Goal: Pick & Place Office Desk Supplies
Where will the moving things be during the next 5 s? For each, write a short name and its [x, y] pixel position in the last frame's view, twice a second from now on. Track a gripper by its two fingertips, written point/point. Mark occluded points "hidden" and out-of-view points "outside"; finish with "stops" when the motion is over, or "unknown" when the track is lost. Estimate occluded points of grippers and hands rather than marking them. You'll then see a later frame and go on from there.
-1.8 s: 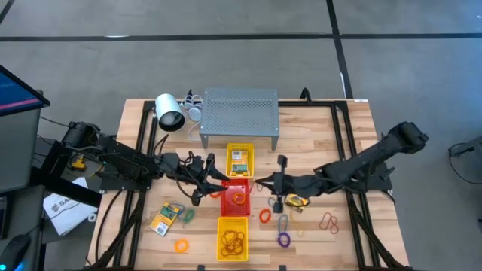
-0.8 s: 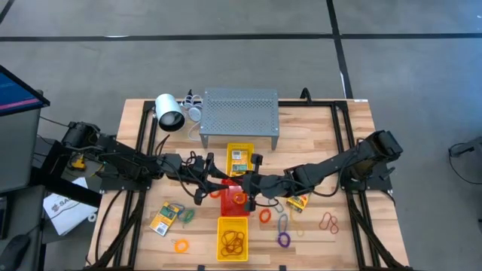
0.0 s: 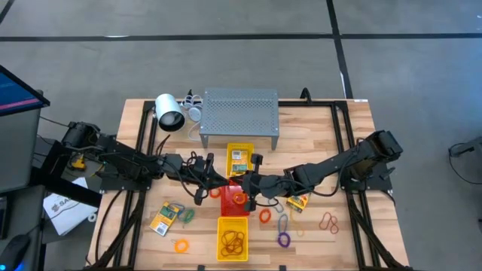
thin rubber band: [230, 184] [230, 185] [229, 187] [225, 192] [217, 212] [218, 225] [229, 229] [231, 231] [232, 234] [234, 235] [235, 231]
robot's left gripper: [230, 183]/[230, 184] [230, 184]/[230, 184] [230, 182]/[230, 182] [225, 190]/[225, 190] [216, 214]/[216, 214] [219, 223]/[219, 224] [228, 230]/[228, 230] [228, 236]/[228, 237] [232, 238]/[232, 239] [231, 238]/[230, 239] [234, 234]/[229, 240]
robot's right gripper: [231, 178]/[231, 178] [230, 184]/[230, 181] [229, 187]/[231, 173] [238, 184]/[239, 170] [248, 190]/[249, 178] [245, 196]/[246, 184] [251, 206]/[252, 194] [256, 201]/[256, 189] [249, 201]/[249, 190] stops

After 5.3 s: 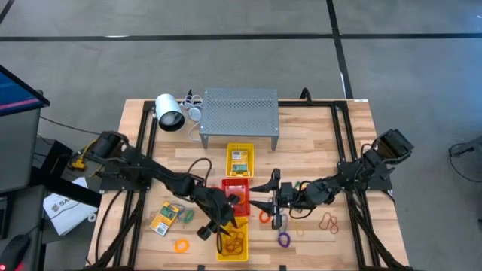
robot's left gripper: [236, 229]/[230, 237] [229, 230]/[223, 237] [231, 234]/[225, 240] [233, 218]/[228, 225] [218, 192]/[215, 200] [213, 179]/[211, 187] [212, 187]/[210, 194] [214, 194]/[212, 201] [214, 196]/[212, 203] [213, 197]/[212, 200] [211, 196]/[211, 197]
robot's right gripper: [248, 202]/[249, 191] [248, 201]/[249, 191] [248, 201]/[249, 191] [248, 202]/[249, 191] [259, 211]/[259, 199] [284, 202]/[284, 190] [295, 189]/[298, 179] [299, 184]/[303, 174] stops

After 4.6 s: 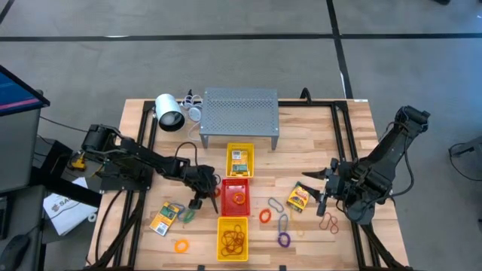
red-orange hair tie: [215, 192] [214, 189] [213, 186] [212, 183] [220, 182] [225, 183] stops
robot's left gripper: [213, 197]/[212, 199] [210, 194]/[210, 195] [207, 185]/[207, 185] [210, 187]/[210, 188] [218, 185]/[218, 186] [222, 186]/[221, 187] stops
robot's right gripper: [299, 184]/[303, 174] [299, 184]/[302, 174] [295, 181]/[299, 171] [268, 181]/[269, 170] [245, 185]/[245, 175] [232, 188]/[231, 178] [228, 188]/[227, 178] [228, 186]/[226, 176] [227, 183]/[227, 180] [227, 183]/[227, 182] [227, 189]/[227, 185]

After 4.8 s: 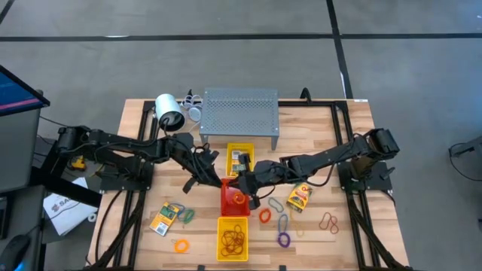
red-orange hair tie: [226, 182] [226, 182] [226, 182] [227, 182] [227, 182] [226, 182] [224, 181] [236, 188] [239, 195] [235, 200] [232, 202]
robot's left gripper: [223, 185]/[222, 186] [223, 185]/[222, 186] [222, 186]/[222, 186] [222, 185]/[222, 186] [222, 185]/[222, 186] [224, 183]/[223, 185] [227, 176]/[222, 183] [219, 169]/[214, 177] [211, 174]/[206, 182] stops
robot's right gripper: [227, 186]/[227, 185] [226, 188]/[225, 180] [226, 187]/[224, 176] [226, 187]/[224, 176] [225, 183]/[225, 180] [225, 182]/[225, 181] [226, 182]/[226, 182] [233, 189]/[233, 188] [237, 195]/[237, 195] [233, 201]/[233, 200] [233, 203]/[233, 203]

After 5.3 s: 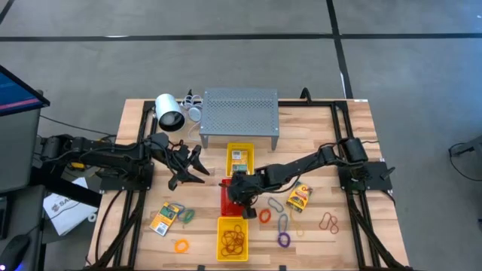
robot's left gripper: [210, 175]/[205, 182] [210, 175]/[205, 182] [210, 175]/[205, 182] [207, 173]/[202, 181] [193, 182]/[187, 190] [191, 198]/[187, 206] [189, 208]/[185, 216] [190, 207]/[187, 215] [193, 207]/[190, 214] stops
robot's right gripper: [233, 202]/[233, 201] [236, 203]/[235, 200] [237, 202]/[236, 196] [235, 199]/[233, 191] [241, 207]/[238, 198] [243, 218]/[239, 208] [251, 228]/[246, 218] [242, 204]/[240, 195] [238, 195]/[237, 186] stops

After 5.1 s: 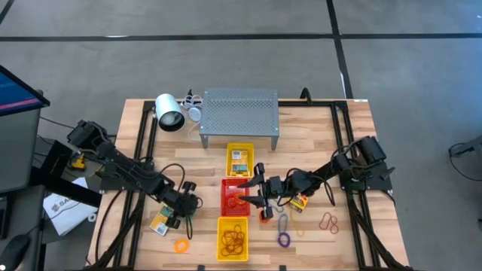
blue hair tie: [188, 215] [188, 215] [189, 213] [196, 199] [208, 190] [215, 187] [218, 185] [221, 183] [222, 185] [222, 188] [223, 196]
robot's left gripper: [193, 211]/[192, 214] [192, 213]/[192, 213] [191, 209]/[191, 209] [199, 197]/[199, 197] [213, 183]/[213, 183] [218, 181]/[218, 181] [220, 180]/[220, 180] [223, 180]/[223, 180] [224, 180]/[224, 180] [220, 175]/[220, 182] [207, 165]/[206, 176]
robot's right gripper: [238, 197]/[237, 187] [238, 197]/[237, 188] [237, 197]/[236, 188] [222, 206]/[222, 197] [221, 200]/[220, 191] [220, 195]/[220, 187] [219, 192]/[220, 184] [218, 195]/[218, 187] [218, 192]/[218, 191] [218, 192]/[218, 192] [219, 198]/[219, 198]

